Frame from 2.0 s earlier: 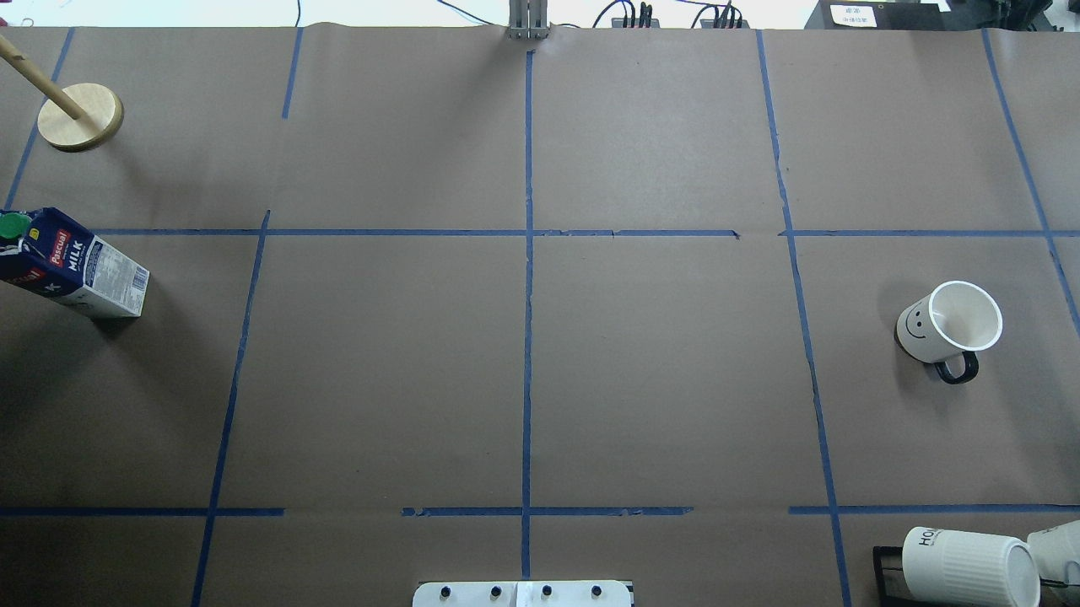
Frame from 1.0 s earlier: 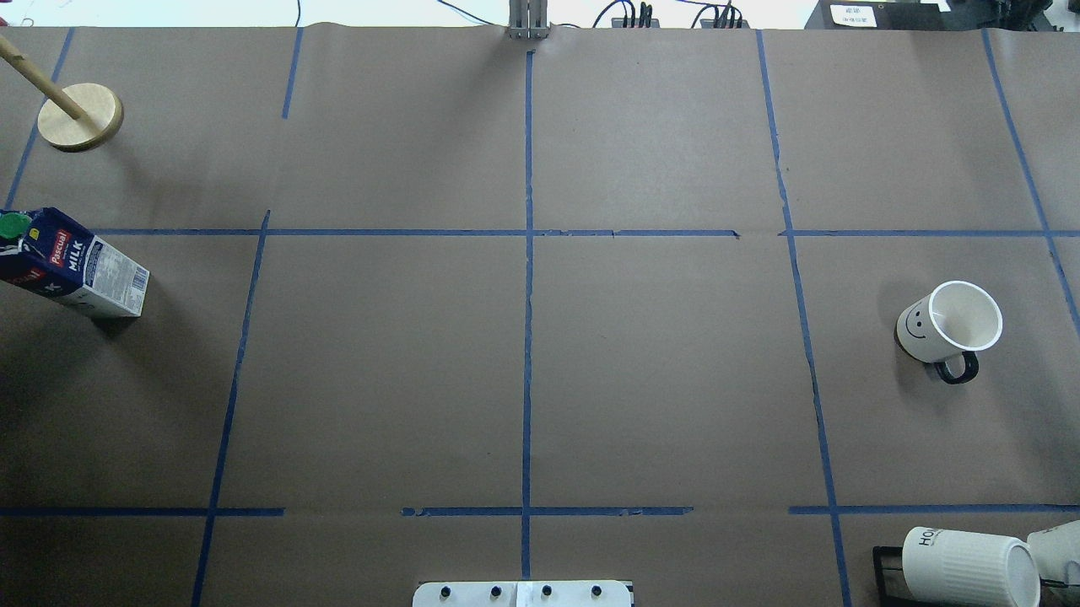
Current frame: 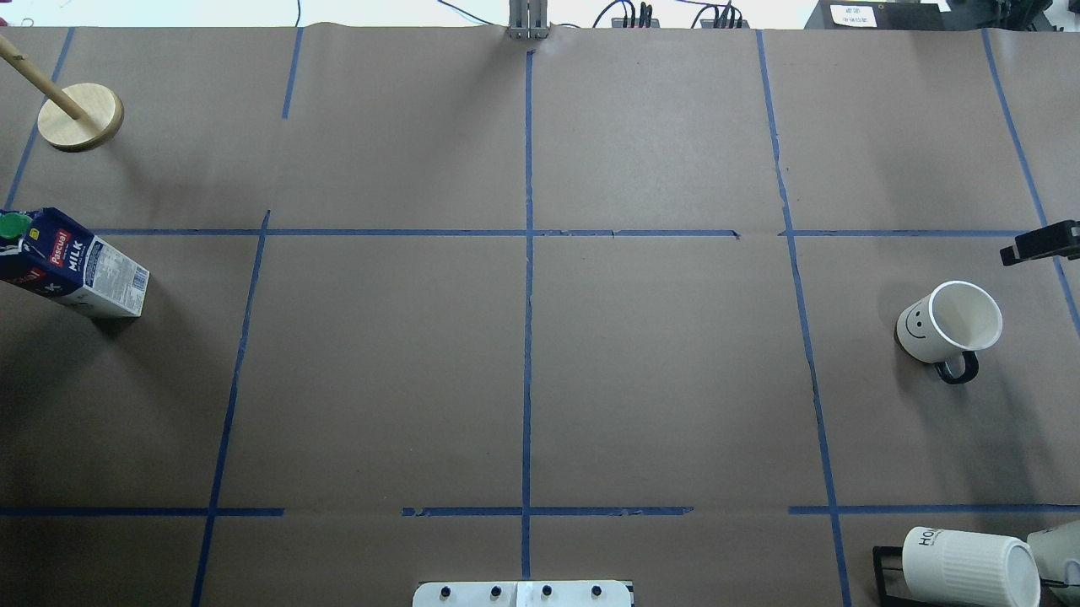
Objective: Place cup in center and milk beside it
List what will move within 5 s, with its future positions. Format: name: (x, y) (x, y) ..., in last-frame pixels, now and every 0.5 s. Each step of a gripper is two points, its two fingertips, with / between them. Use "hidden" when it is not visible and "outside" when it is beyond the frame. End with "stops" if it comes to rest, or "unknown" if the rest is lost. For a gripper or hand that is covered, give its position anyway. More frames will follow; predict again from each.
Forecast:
white mug with black handle: (950, 327) (950, 327) (950, 327) (950, 327) (947, 329) (920, 301) (826, 241) (692, 237) (626, 244) (593, 250) (559, 256)
robot's right gripper: (1006, 259)/(1065, 254) (977, 294)/(1037, 285) (961, 313)/(1019, 302) (952, 326)/(1007, 315) (964, 325)/(982, 322) (948, 307)/(951, 307) (852, 238)/(856, 238) (720, 240)/(724, 240) (615, 259)/(618, 260) (584, 259)/(588, 260) (563, 256)/(596, 263)

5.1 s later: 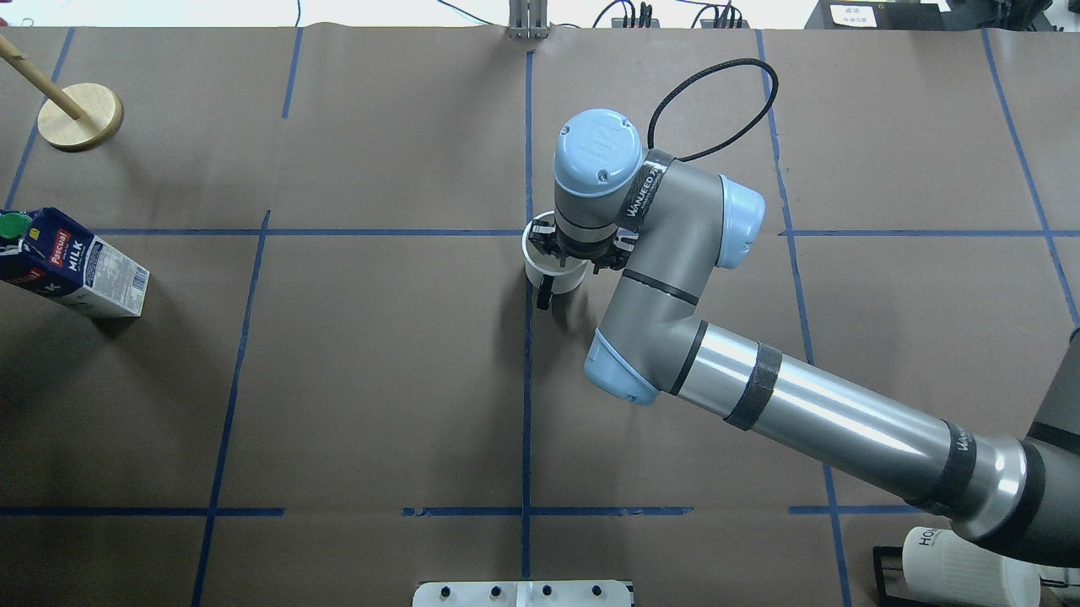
blue and white milk carton: (71, 265) (71, 265) (71, 265) (71, 265) (71, 265) (71, 265) (70, 265) (74, 259) (98, 230) (123, 201) (325, 209)
robot's left gripper: outside outside outside outside outside outside/(32, 223) outside/(56, 243) (17, 253)/(78, 256) (54, 242)/(88, 242) (102, 183)/(138, 184) (314, 187)/(351, 187)
robot's right gripper: (561, 250)/(599, 259) (619, 173)/(690, 183) (856, 143)/(928, 138) outside outside stops

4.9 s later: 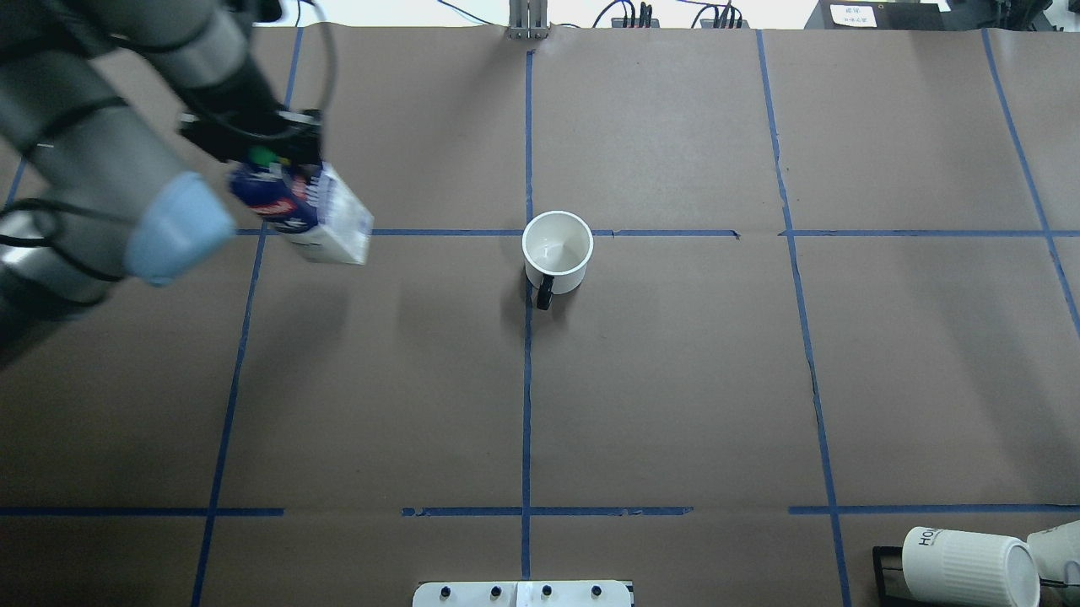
blue and white milk carton: (305, 206) (424, 224) (484, 231) (477, 231) stops
robot's left gripper: (273, 181)/(310, 181) (428, 205)/(464, 204) (466, 210)/(500, 209) (458, 213)/(509, 215) (442, 189)/(512, 190) (329, 116)/(405, 122) (68, 110)/(135, 128) outside outside outside outside

